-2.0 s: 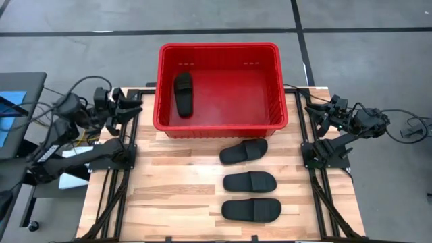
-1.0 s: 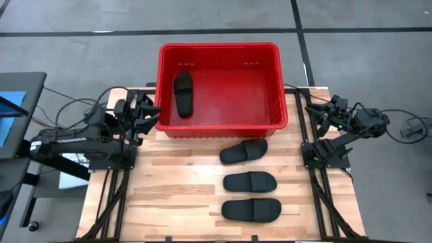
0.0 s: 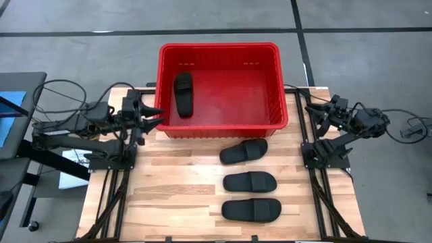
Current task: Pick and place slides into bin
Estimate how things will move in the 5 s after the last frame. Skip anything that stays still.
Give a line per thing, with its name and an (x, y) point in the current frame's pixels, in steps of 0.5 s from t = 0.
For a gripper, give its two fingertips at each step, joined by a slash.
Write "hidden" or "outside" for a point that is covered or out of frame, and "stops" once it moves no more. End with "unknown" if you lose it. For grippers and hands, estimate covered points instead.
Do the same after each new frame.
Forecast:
robot's left gripper: (164, 110)/(165, 118) (166, 110)/(167, 117) (170, 110)/(172, 117) (165, 109)/(166, 116) (165, 116)/(165, 123) (164, 119)/(163, 127) (164, 121)/(163, 129) stops
robot's right gripper: (305, 107)/(306, 104) (307, 103)/(308, 101) (302, 120)/(302, 117) (289, 124)/(289, 119) (285, 135)/(286, 131) (286, 158)/(287, 154) (283, 184)/(285, 180) (281, 206)/(286, 202) (276, 213)/(284, 207) (276, 211)/(281, 206) (278, 205)/(278, 205)

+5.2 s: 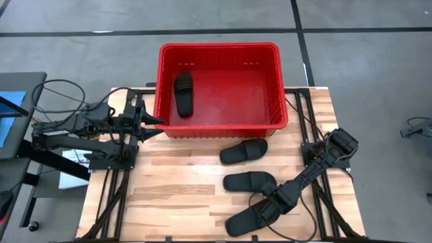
black slide sandal: (252, 218) (254, 213) (250, 204) (238, 194) (222, 180) (217, 161) (221, 140) (224, 133) (224, 127) stops
robot's left gripper: (164, 122)/(163, 130) (164, 122)/(163, 130) (164, 122)/(163, 130) (164, 124)/(163, 131) (164, 124)/(163, 131) (170, 130)/(168, 137) (182, 133)/(181, 138) (186, 123)/(185, 129) (189, 112)/(192, 121) (204, 115)/(205, 123) (220, 130)/(221, 136)
robot's right gripper: (278, 205)/(278, 205) (282, 200)/(282, 200) (276, 185)/(276, 185) (262, 173)/(262, 173) (249, 155)/(249, 155) (242, 130)/(242, 130) (242, 111)/(242, 111) (245, 102)/(245, 102) (245, 99)/(245, 99) stops

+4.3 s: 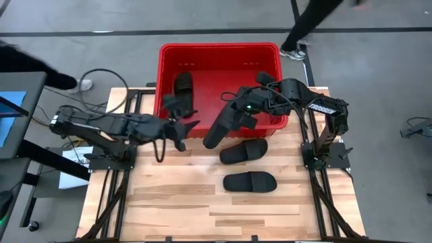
black slide sandal: (223, 124) (223, 124) (223, 125) (223, 124) (222, 122) (220, 124) (219, 124) (218, 119) (216, 113) (217, 91) (215, 80)
robot's left gripper: (197, 111)/(199, 120) (215, 128)/(215, 135) (225, 132)/(225, 138) (221, 125)/(222, 130) (222, 127)/(222, 133) (218, 121)/(218, 127) (216, 120)/(216, 121) (217, 120)/(217, 120) (215, 112)/(215, 112) (211, 80)/(211, 80) (200, 57)/(200, 57)
robot's right gripper: (245, 98)/(245, 98) (244, 97)/(244, 97) (245, 99)/(245, 99) (244, 99)/(244, 99) (242, 98)/(242, 98) (238, 102)/(238, 102) (237, 103)/(237, 103) (236, 106)/(237, 101) (248, 94)/(251, 84) (267, 76)/(273, 67) (281, 68)/(288, 60)

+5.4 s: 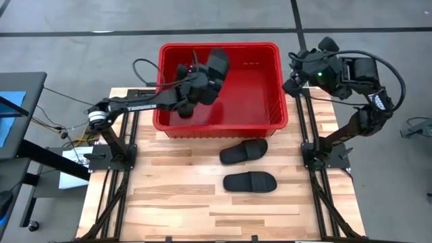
black slide sandal: (213, 75) (213, 84) (208, 88) (204, 89) (203, 88) (203, 88) (202, 88) (202, 88) (204, 89) (207, 89) (208, 89)
robot's left gripper: (206, 64)/(206, 64) (205, 73)/(205, 73) (200, 78)/(200, 78) (195, 77)/(195, 77) (194, 78)/(194, 78) (194, 78)/(195, 78) (194, 78)/(195, 78) (194, 78)/(197, 78) (196, 75)/(199, 75) (199, 81)/(203, 81) (198, 80)/(202, 81)

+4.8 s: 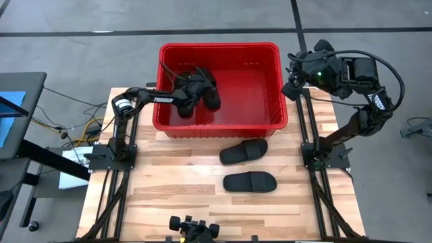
robot's left gripper: (199, 81)/(202, 82) (198, 76)/(201, 77) (197, 77)/(200, 78) (199, 79)/(203, 80) (199, 83)/(206, 87) (197, 77)/(205, 81) (198, 71)/(206, 76) (184, 94)/(189, 104) (169, 116)/(171, 128) (167, 131)/(167, 145) (156, 126)/(154, 140)
robot's right gripper: (286, 68)/(293, 60) (286, 68)/(293, 60) (286, 68)/(293, 60) (286, 68)/(293, 60) (286, 68)/(293, 60) (286, 68)/(293, 60) (282, 79)/(287, 71) (273, 120)/(278, 113) (261, 162)/(268, 157) (268, 181)/(276, 178) (272, 186)/(280, 184)

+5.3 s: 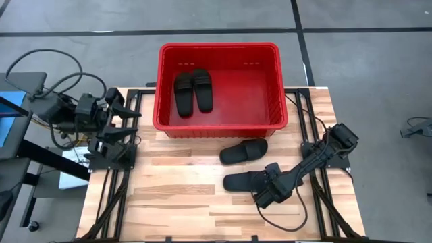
black slide sandal: (250, 182) (251, 182) (251, 182) (252, 184) (251, 187) (245, 187) (232, 176) (223, 161) (226, 131) (229, 101) (234, 78)
robot's left gripper: (142, 116)/(139, 129) (142, 116)/(139, 129) (145, 119)/(142, 132) (146, 120)/(143, 133) (146, 120)/(144, 134) (146, 120)/(144, 134) (147, 121)/(144, 134) (147, 121)/(144, 134) (142, 117)/(139, 130) (138, 105)/(137, 118) (136, 96)/(137, 109)
robot's right gripper: (273, 184)/(280, 182) (270, 185)/(277, 182) (272, 182)/(273, 182) (276, 183)/(276, 183) (281, 185)/(281, 185) (268, 179)/(268, 179) (252, 164)/(252, 164) (244, 144)/(244, 144) (242, 113)/(242, 113) (248, 80)/(248, 80) (251, 55)/(251, 55)

